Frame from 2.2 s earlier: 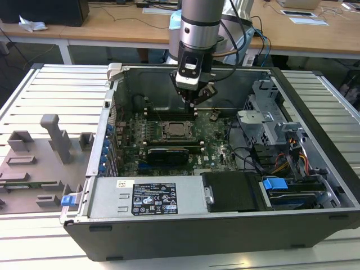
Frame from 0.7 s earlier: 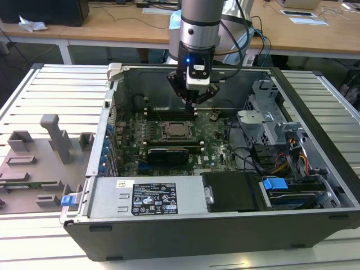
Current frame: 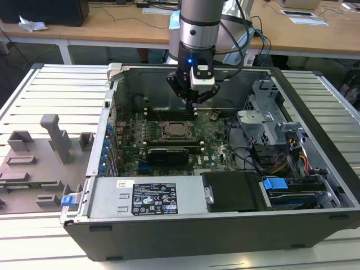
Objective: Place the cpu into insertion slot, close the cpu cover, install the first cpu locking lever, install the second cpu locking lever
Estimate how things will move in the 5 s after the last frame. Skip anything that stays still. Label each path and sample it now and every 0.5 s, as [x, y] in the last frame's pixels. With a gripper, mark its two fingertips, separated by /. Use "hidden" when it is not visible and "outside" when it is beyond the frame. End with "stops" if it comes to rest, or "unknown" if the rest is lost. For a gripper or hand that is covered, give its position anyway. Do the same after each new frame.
gripper: [189, 113]/[189, 112] [190, 113]/[189, 112] [190, 113]/[189, 112] [190, 112]/[190, 112] [190, 112]/[190, 112] [189, 107]/[189, 107] [188, 106]/[188, 106] [188, 108]/[188, 108] [189, 109]/[188, 109] [188, 109]/[188, 109] [181, 109]/[181, 109]

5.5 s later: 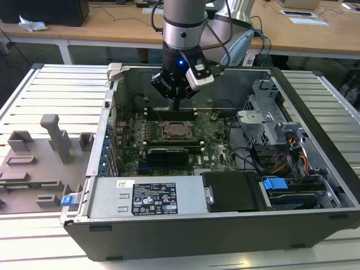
gripper: [176, 109]/[176, 109] [171, 109]/[171, 109] [165, 109]/[165, 109] [164, 110]/[164, 110] [164, 111]/[163, 111] [164, 112]/[163, 112] [164, 112]/[163, 112] [163, 112]/[163, 112] [163, 112]/[162, 112] [162, 113]/[162, 113] [156, 113]/[156, 113]

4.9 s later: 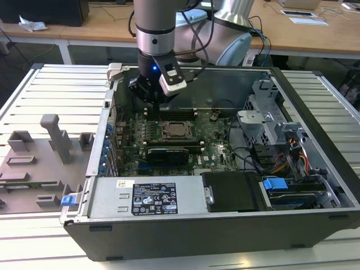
first metal CPU locking lever: [157, 113] [157, 113] [157, 113] [157, 113] [158, 112] [161, 112] [168, 114] [174, 116] stops
gripper: [157, 113]/[157, 113] [153, 113]/[153, 113] [150, 113]/[150, 113] [149, 111]/[149, 111] [150, 109]/[149, 109] [158, 108]/[158, 108] [165, 109]/[165, 109] [165, 111]/[165, 111] [166, 114]/[166, 114] [172, 117]/[172, 117] [176, 118]/[176, 118]

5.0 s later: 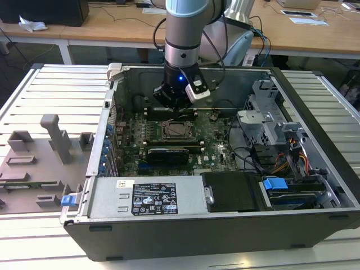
gripper: [176, 118]/[176, 118] [179, 119]/[179, 119] [180, 120]/[180, 120] [180, 121]/[180, 121] [181, 121]/[181, 121] [181, 120]/[181, 120] [181, 123]/[181, 123] [181, 127]/[181, 127] [181, 129]/[181, 129] [182, 122]/[182, 122] [182, 119]/[182, 119]

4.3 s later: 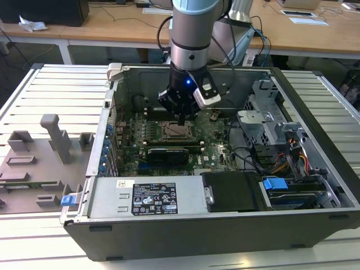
gripper: [182, 123]/[181, 123] [182, 120]/[182, 120] [182, 119]/[182, 119] [182, 119]/[182, 119] [182, 122]/[182, 122] [182, 128]/[182, 128] [179, 134]/[179, 134] [172, 134]/[172, 134] [169, 138]/[169, 138] [165, 139]/[164, 139] [162, 140]/[161, 140]

